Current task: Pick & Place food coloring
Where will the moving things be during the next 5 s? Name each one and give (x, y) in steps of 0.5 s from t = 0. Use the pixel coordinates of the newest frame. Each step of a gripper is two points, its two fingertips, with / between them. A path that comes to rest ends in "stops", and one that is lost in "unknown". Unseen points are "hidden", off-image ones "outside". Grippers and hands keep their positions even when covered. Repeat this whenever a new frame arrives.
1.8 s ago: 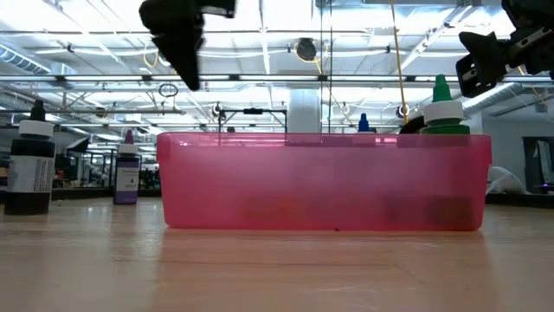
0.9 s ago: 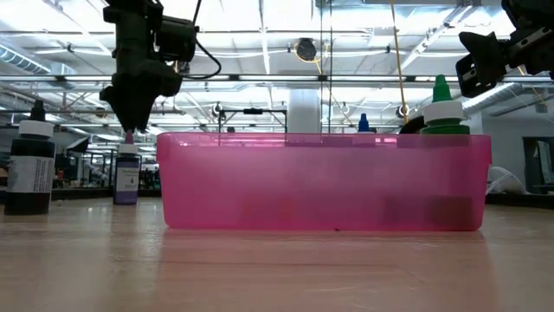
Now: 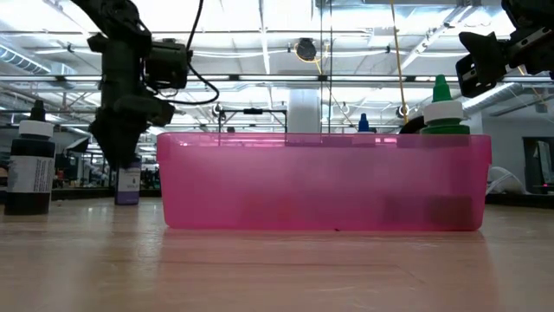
purple food coloring bottle: (128, 172) (135, 166) (143, 161) (208, 82) (226, 130) (225, 168) stops
robot's left gripper: (118, 174)/(126, 172) (128, 176)/(136, 173) (146, 164)/(150, 163) (215, 75)/(216, 65) (229, 140)/(228, 137) (228, 168)/(228, 168) (207, 120)/(209, 116) (96, 99)/(108, 95) (40, 145)/(60, 139) (21, 153)/(34, 150) (27, 153)/(39, 151)

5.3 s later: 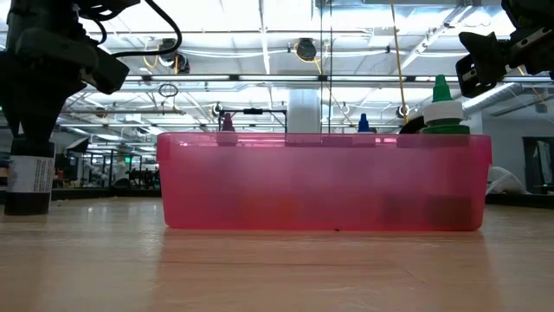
black food coloring bottle: (31, 165) (31, 165) (156, 60) (209, 87) (209, 123) (209, 159) (210, 166) stops
robot's left gripper: (27, 153)/(38, 151) (36, 162)/(41, 161) (153, 66)/(157, 52) (212, 76)/(213, 66) (209, 121)/(207, 116) (204, 143)/(203, 140) (205, 151)/(205, 149) (215, 136)/(218, 126) outside (142, 65)/(153, 59) (138, 69)/(141, 56)

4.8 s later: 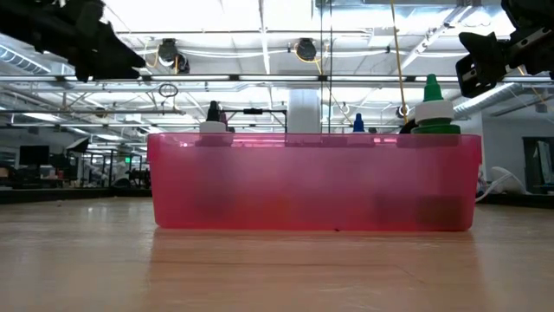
robot's left gripper: (144, 76)/(150, 66) (137, 66)/(137, 50) (145, 87)/(144, 72) (150, 112)/(149, 101) (158, 100)/(148, 86) (152, 101)/(148, 87) (149, 95)/(145, 81) stops

